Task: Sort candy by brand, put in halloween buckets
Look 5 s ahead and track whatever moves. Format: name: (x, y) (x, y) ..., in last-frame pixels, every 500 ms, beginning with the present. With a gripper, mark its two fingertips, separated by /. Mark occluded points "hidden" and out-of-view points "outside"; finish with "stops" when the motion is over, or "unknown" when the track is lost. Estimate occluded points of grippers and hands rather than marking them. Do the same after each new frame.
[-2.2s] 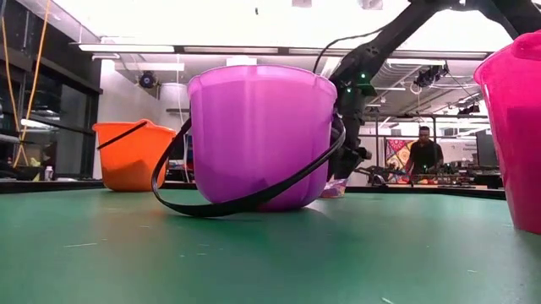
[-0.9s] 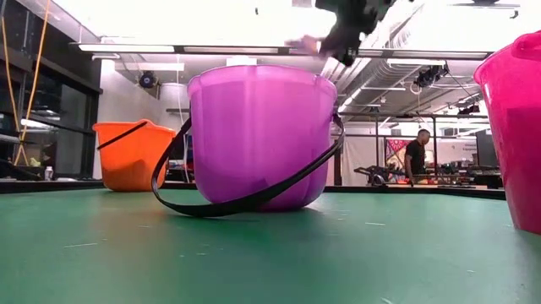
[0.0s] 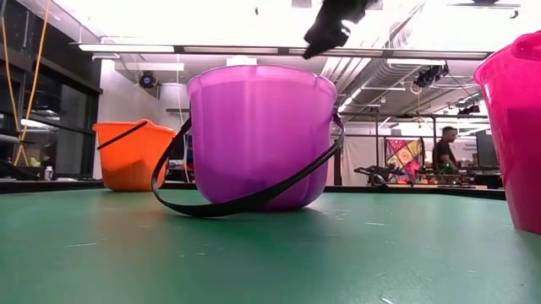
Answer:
robot's left gripper: outside outside outside outside outside outside (253, 21)/(253, 20) (270, 13)/outside outside (196, 15)/(196, 15) (161, 51)/(161, 51)
robot's right gripper: (304, 39)/(303, 57) (317, 54)/(320, 68) (316, 53)/(320, 68) (316, 54)/(322, 69) (321, 57)/(327, 72) (321, 59)/(326, 73) (321, 40)/(328, 58) (353, 15)/(360, 34) (381, 20)/(385, 38) (408, 48)/(408, 49) (428, 27)/(428, 27)

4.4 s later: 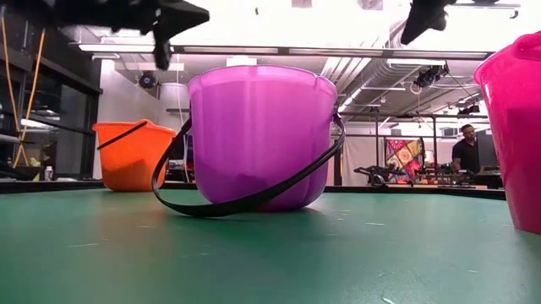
robot's left gripper: (211, 13)/(211, 11) (164, 53)/(164, 53) (161, 54)/(161, 54) (149, 43)/(149, 43) (141, 37)/(141, 37) (136, 71)/(136, 71) (136, 71)/(136, 71) (136, 71)/(136, 71) (126, 63)/(126, 63) stops
robot's right gripper: (403, 43)/(403, 44) (420, 30)/(420, 30) (438, 34)/(438, 34) (445, 42)/(445, 42) (432, 53)/(432, 53) (434, 72)/(434, 72) stops

